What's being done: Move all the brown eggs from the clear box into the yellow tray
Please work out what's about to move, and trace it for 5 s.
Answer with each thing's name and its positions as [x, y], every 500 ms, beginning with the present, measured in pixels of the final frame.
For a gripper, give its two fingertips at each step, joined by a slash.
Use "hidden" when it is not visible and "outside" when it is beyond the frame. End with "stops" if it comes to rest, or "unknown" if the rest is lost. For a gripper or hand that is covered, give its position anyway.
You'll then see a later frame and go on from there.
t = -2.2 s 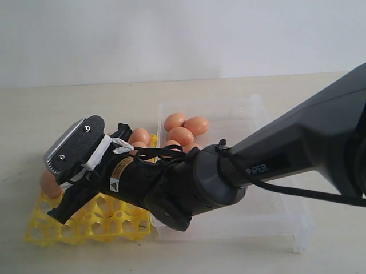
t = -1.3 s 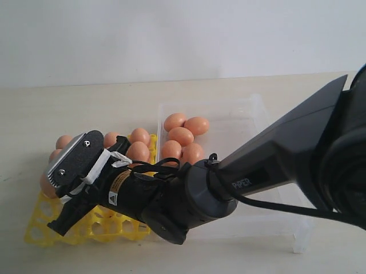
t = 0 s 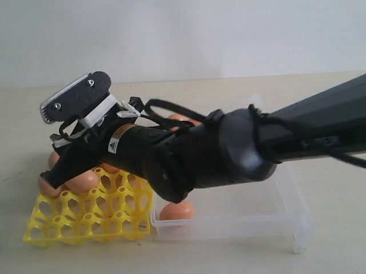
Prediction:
brown egg: hidden hidden [193, 155] [193, 155] [193, 155] [193, 155] [193, 155] [193, 155] [196, 156] [201, 157] [202, 159]
robot's right gripper: [56, 142]/[84, 119] [123, 135]/[123, 134] [192, 140]/[192, 140] [208, 145]/[208, 145] [218, 121]/[224, 118] [200, 141]/[224, 135] [181, 141]/[204, 137] [182, 143]/[205, 138] [184, 146]/[207, 143] [185, 154]/[207, 150] [189, 159]/[209, 154]

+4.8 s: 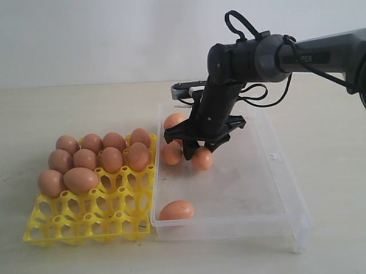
brown egg: [202, 158] [199, 152] [184, 124] hidden hidden hidden hidden hidden hidden hidden hidden
robot's right gripper: [187, 156]/[208, 152] [185, 150]/[205, 144] [155, 116]/[177, 108] [105, 134]/[129, 123] [79, 132]/[106, 119] [92, 148]/[116, 131] [81, 154]/[104, 134] [79, 164]/[101, 140] [110, 188]/[130, 165] [81, 148]/[105, 129] [87, 170]/[110, 151]

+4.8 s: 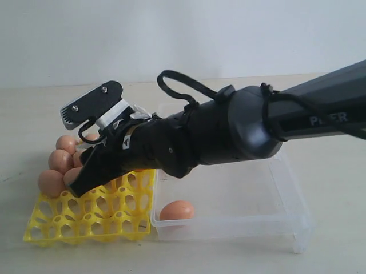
robot's right gripper: [86, 162]/[109, 144] [88, 172]/[110, 153] [88, 170]/[110, 152] [85, 164]/[108, 147] [91, 173]/[113, 155] [93, 169]/[115, 152] [90, 166]/[115, 147] [88, 139]/[105, 129] [137, 101]/[137, 101] [188, 113]/[196, 109] [171, 122]/[188, 112]

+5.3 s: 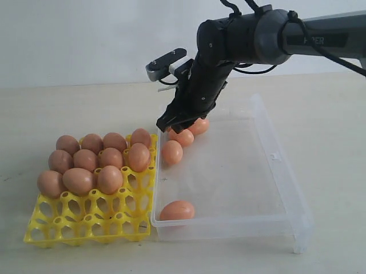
brown egg: [79, 181] [79, 181] [79, 181] [78, 181] [78, 181] [75, 182] [72, 183] stops
brown egg: [110, 180] [110, 180] [110, 180] [109, 180] [109, 180] [106, 180] [104, 180] stops
brown egg: [181, 136] [181, 136] [179, 138] hidden hidden [169, 138] [171, 141] [175, 145] [176, 147] stops
brown egg: [172, 152] [172, 152] [172, 154] [171, 162] [173, 170] [173, 169] [170, 168] stops
brown egg: [175, 122] [175, 122] hidden [172, 123] [172, 123] hidden hidden [162, 122] stops
clear plastic box: [225, 172] [225, 172] [225, 172] [225, 172] [224, 172] [221, 170] [217, 169] stops
robot's right gripper: [176, 130]/[192, 119] [172, 125]/[188, 114] [174, 139]/[189, 128] [167, 153]/[185, 140] [166, 153]/[184, 140] [158, 132]/[177, 119] [156, 133]/[176, 120] [157, 146]/[176, 134] [156, 147]/[176, 136] [158, 151]/[178, 141] [162, 152]/[180, 143]

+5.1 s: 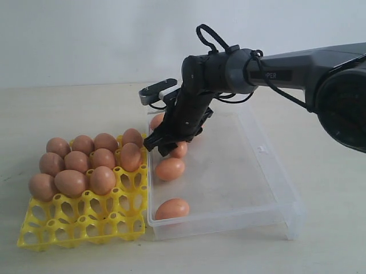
brown egg: [177, 148] [169, 118] hidden hidden hidden hidden hidden hidden hidden hidden [129, 179]
robot's right gripper: [163, 153]/[181, 143] [154, 122]/[173, 112] [153, 120]/[174, 110] [116, 113]/[141, 100] [91, 127]/[119, 115] [88, 142]/[113, 121] [102, 172]/[124, 150] [106, 175]/[126, 153] [106, 175]/[126, 153] [102, 171]/[126, 145] [134, 139]/[146, 129]

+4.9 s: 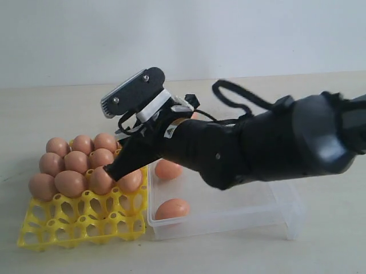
brown egg: [185, 120] [185, 120] [185, 120] [185, 120] [185, 120] [185, 120] [185, 120] [185, 120] [186, 120] [189, 124] [193, 127]
robot's right gripper: [121, 136]/[142, 119] [178, 154]/[178, 153] [181, 131]/[195, 127] [176, 129]/[196, 124] [162, 104]/[189, 102] [176, 108]/[202, 109] [176, 117]/[201, 118] [177, 123]/[201, 124] [176, 117]/[199, 118] [177, 120]/[199, 119] [185, 128]/[207, 123]

